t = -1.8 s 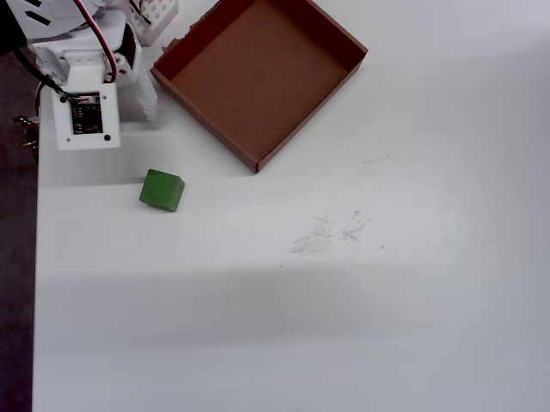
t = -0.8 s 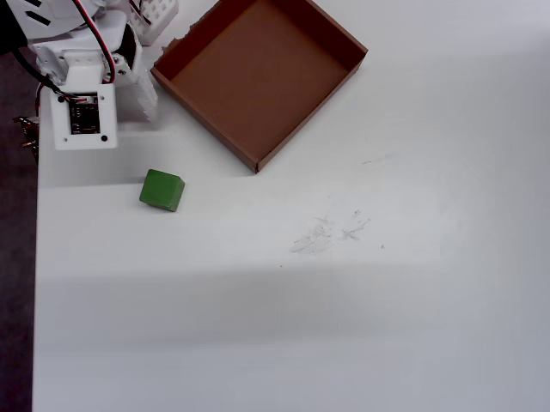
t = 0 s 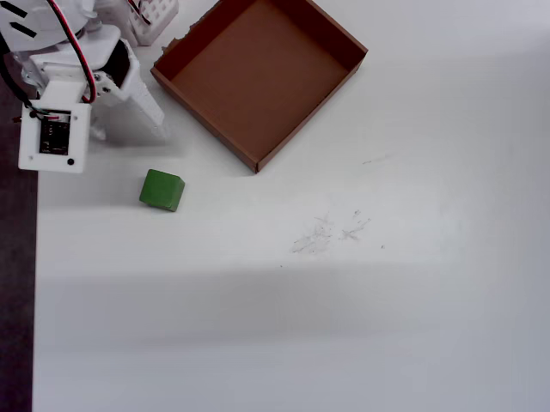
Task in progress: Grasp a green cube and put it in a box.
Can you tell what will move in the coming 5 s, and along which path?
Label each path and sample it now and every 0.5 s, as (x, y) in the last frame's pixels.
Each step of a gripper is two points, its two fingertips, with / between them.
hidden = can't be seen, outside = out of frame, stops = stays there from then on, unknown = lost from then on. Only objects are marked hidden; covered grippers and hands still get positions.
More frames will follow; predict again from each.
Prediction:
green cube: (162, 191) (162, 191) (162, 191) (162, 191) (162, 191) (162, 189) (162, 182) (162, 175) (172, 160) (221, 108) (253, 85)
white gripper: (167, 141)/(101, 138) (183, 166)/(117, 163) (200, 191)/(133, 187) (194, 195)/(136, 189) (188, 198)/(139, 191) (183, 199)/(141, 191) (183, 190)/(141, 185) (184, 181)/(141, 179) (193, 162)/(151, 165) (241, 101)/(202, 121) (271, 75)/(237, 101)

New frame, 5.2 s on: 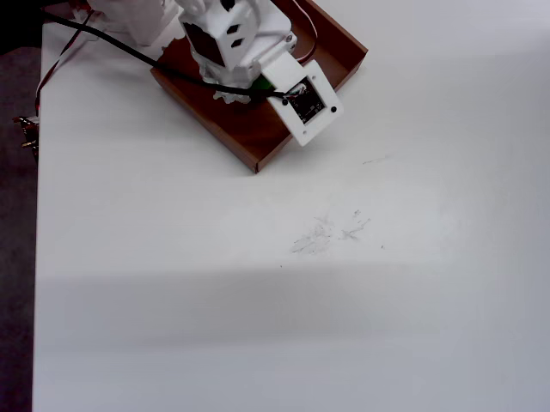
white gripper: (278, 73)/(247, 100) (276, 69)/(230, 102) (236, 124)/(171, 146) (182, 136)/(125, 147) (144, 117)/(115, 124) (140, 112)/(117, 118) (140, 112)/(116, 118) (146, 117)/(116, 119) (150, 118)/(116, 119) stops

